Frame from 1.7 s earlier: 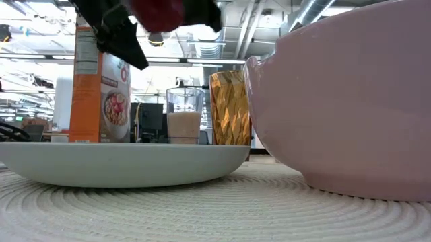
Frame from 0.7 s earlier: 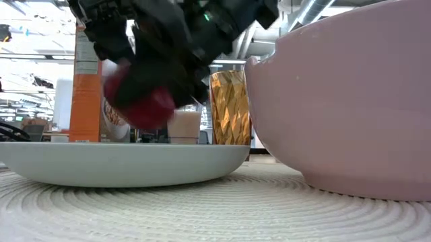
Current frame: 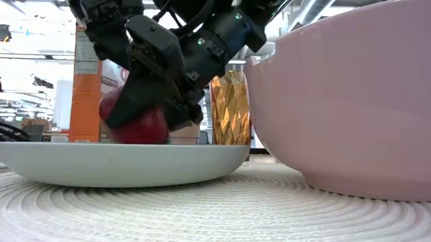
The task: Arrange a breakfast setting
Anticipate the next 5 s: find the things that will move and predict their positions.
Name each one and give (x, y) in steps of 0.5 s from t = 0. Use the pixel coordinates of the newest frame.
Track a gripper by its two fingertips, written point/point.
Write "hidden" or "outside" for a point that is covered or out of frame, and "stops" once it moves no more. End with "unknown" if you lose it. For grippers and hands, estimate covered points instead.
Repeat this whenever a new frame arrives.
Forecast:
red apple: (134, 118) (124, 122) (118, 124) (99, 121) (73, 121) (61, 124) (58, 124) stops
robot's left gripper: (137, 72)/(137, 67) (137, 72)/(137, 67) (137, 72)/(137, 67) (138, 71)/(138, 67) (137, 55)/(137, 50) (125, 24)/(124, 16) (96, 3)/outside (78, 13)/(68, 1) (79, 7)/outside (78, 24)/(63, 12) (72, 30)/(54, 18)
robot's right gripper: (107, 128)/(135, 146) (113, 133)/(141, 150) (112, 128)/(138, 151) (129, 89)/(150, 122) outside/(174, 13) outside outside outside outside outside outside/(387, 11)

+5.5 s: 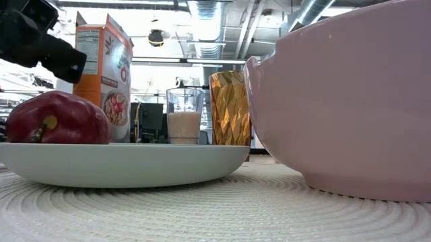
robot's left gripper: (82, 56)/(69, 49) (82, 71)/(69, 65) (80, 82)/(70, 74) (80, 82)/(70, 74) (80, 82)/(70, 74) (81, 82)/(70, 74) (88, 83)/(80, 75) (91, 74)/(83, 66) stops
robot's right gripper: outside/(390, 47) outside/(385, 85) outside/(382, 106) outside/(383, 104) (402, 73)/(355, 92) (368, 41)/(340, 67) (346, 35)/(333, 60) (342, 46)/(331, 68) (341, 54)/(332, 74) stops

